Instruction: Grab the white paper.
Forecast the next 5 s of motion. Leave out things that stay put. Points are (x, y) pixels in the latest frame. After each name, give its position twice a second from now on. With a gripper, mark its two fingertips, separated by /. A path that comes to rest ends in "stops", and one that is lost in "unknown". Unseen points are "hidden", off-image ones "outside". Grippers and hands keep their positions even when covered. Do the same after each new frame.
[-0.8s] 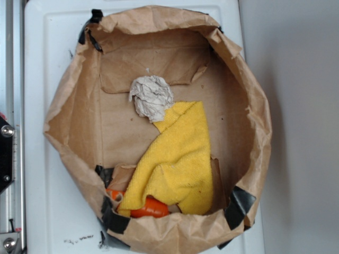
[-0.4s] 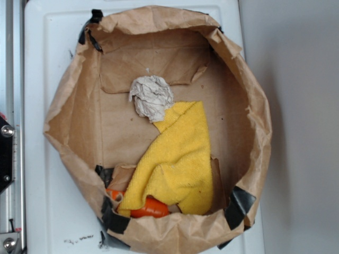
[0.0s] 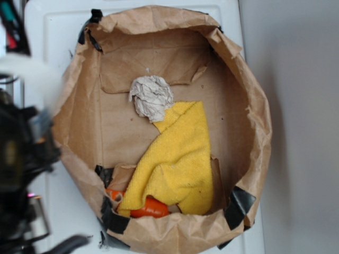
black robot gripper: (45, 212)/(11, 153) (155, 183)/(108, 136) (177, 174)/(127, 129) (203, 177)/(159, 129) (192, 164)/(147, 115) (173, 147)/(125, 99) (173, 128)/(128, 85) (180, 116)/(138, 77) (184, 116)/(141, 78) (195, 124)/(157, 85) (222, 143)/(185, 108)

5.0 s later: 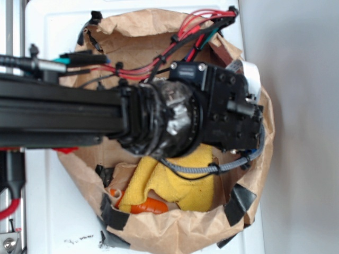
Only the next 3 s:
black robot gripper: (222, 143)/(185, 108) (212, 134)/(167, 99) (196, 125)/(146, 90) (182, 120)/(129, 85) (196, 116)/(156, 85) (185, 110)/(152, 82) (188, 130)/(159, 101)

